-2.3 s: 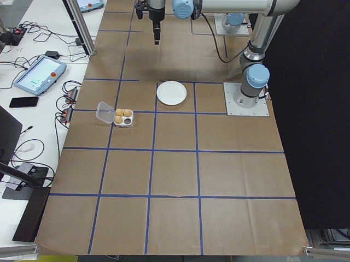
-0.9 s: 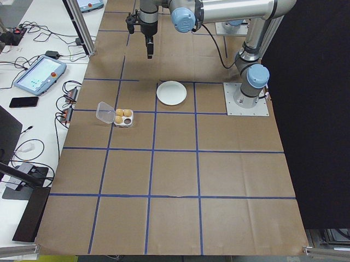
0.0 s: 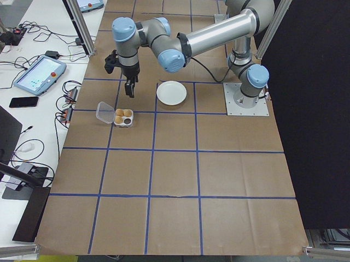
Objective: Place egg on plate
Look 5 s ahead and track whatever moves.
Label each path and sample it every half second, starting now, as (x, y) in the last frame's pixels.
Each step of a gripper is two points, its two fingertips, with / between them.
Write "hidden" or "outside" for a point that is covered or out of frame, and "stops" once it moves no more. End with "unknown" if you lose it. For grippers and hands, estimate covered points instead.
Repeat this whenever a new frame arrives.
brown egg: (127, 113) (127, 113) (127, 113) (127, 113) (127, 113) (127, 113) (127, 113) (127, 112) (127, 108) (136, 97) (152, 80)
robot's left gripper: (133, 96)/(137, 82) (125, 108)/(129, 94) (125, 115)/(128, 102) (126, 120)/(129, 107) (126, 120)/(128, 108) (127, 118)/(128, 110) (127, 117)/(128, 112) (128, 115)/(128, 113) (127, 111)/(127, 111) (132, 98)/(132, 98) (148, 77)/(148, 77)

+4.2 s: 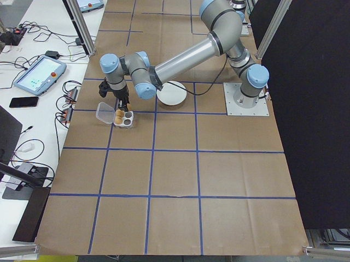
brown egg: (127, 106) (142, 90) (158, 73) (165, 80) (165, 86) (163, 90) stops
robot's left gripper: (127, 108)/(127, 108) (137, 88)/(137, 88) (157, 74)/(157, 74) (166, 82)/(165, 79) (167, 86)/(166, 76) (161, 82)/(159, 71) (149, 78)/(148, 67) (131, 98)/(131, 86) (118, 111)/(122, 98) (113, 113)/(124, 102) (106, 118)/(121, 110)

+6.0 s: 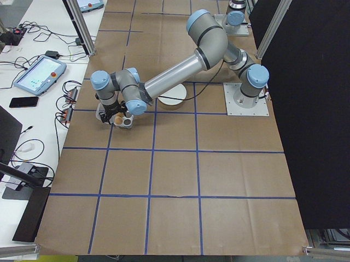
brown egg: (118, 120) (118, 120) (118, 120) (119, 119) (119, 119) (120, 115) (121, 111) (123, 107) (139, 101) (154, 95) (168, 90)
robot's left gripper: (110, 123)/(124, 116) (111, 124)/(125, 116) (113, 123)/(125, 117) (115, 123)/(124, 118) (117, 123)/(122, 120) (117, 122)/(121, 120) (116, 119)/(119, 117) (122, 108)/(125, 106) (147, 94)/(149, 92) (163, 88)/(165, 86) (164, 94)/(172, 84)

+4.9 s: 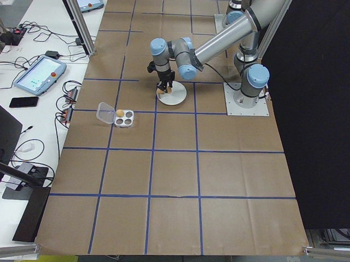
brown egg: (168, 90) (166, 94) (164, 99) stops
robot's left gripper: (164, 93)/(172, 84) (158, 92)/(167, 83) (145, 87)/(153, 78) (133, 99)/(138, 87) (116, 108)/(119, 95) (111, 117)/(113, 104) (117, 118)/(119, 106) (119, 118)/(120, 107) (121, 117)/(121, 110) (121, 114)/(121, 112) (121, 111)/(121, 110)

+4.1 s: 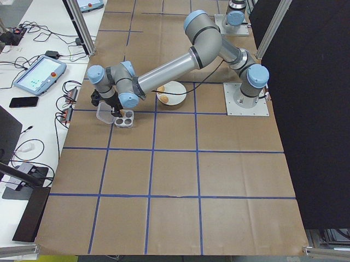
brown egg: (120, 113) (120, 110) (120, 108) (128, 96) (146, 90) (164, 87) (165, 89) (166, 91) stops
robot's left gripper: (121, 116)/(121, 110) (121, 114)/(121, 112) (121, 110)/(121, 110) (128, 98)/(128, 98) (152, 89)/(152, 89) (164, 87)/(164, 87) (168, 92)/(167, 83) (168, 91)/(167, 81) (160, 81)/(159, 70) (161, 59)/(159, 49) (166, 48)/(164, 37)

